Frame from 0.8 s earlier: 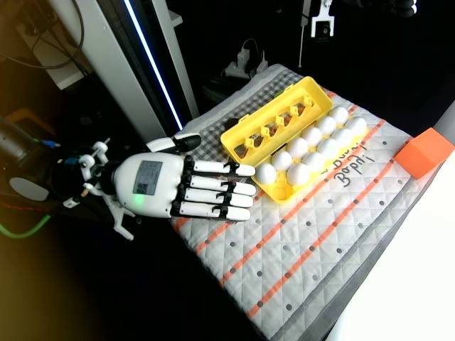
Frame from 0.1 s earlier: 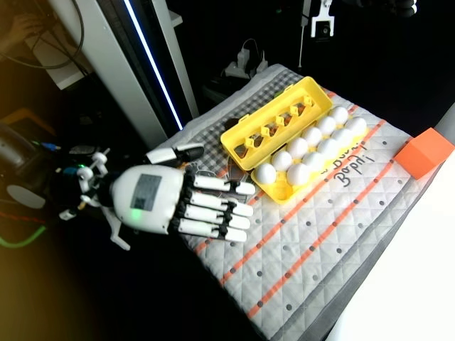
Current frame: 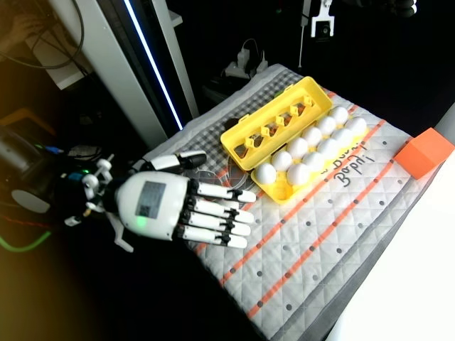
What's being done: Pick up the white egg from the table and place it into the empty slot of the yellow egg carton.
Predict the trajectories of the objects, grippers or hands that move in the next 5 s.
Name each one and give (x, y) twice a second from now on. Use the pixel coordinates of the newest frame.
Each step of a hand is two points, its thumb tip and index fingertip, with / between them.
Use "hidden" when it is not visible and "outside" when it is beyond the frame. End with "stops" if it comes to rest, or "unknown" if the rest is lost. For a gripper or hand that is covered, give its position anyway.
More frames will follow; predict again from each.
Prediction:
white egg: (227, 209) (227, 209) (227, 209) (227, 209) (227, 209) (227, 209) (228, 209) (231, 206) (241, 198) (258, 190) hidden
left robot hand: (205, 157)/(255, 198) (210, 175)/(260, 205) (220, 185)/(258, 209) (221, 192)/(252, 211) (221, 197)/(247, 213) (222, 199)/(246, 213) (223, 199)/(247, 212) (225, 196)/(251, 208) (235, 189)/(262, 199) (251, 181)/(278, 189) (263, 175)/(291, 180)

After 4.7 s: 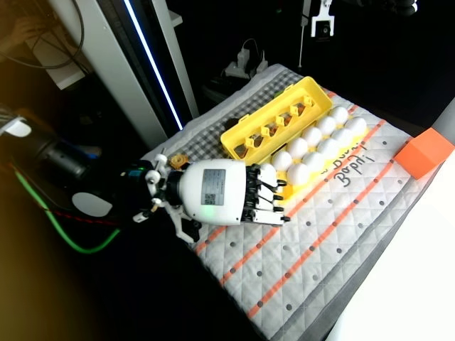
white egg: (265, 187) hidden hidden hidden hidden hidden hidden (282, 182) stops
left robot hand: (257, 178)/(285, 185) (266, 173)/(294, 176) (275, 167)/(303, 167) (282, 163)/(311, 161) (282, 162)/(312, 161) (280, 158)/(313, 156) (278, 158)/(315, 157) (273, 146)/(322, 152) (251, 142)/(304, 161) (226, 141)/(279, 173) (206, 139)/(259, 183)

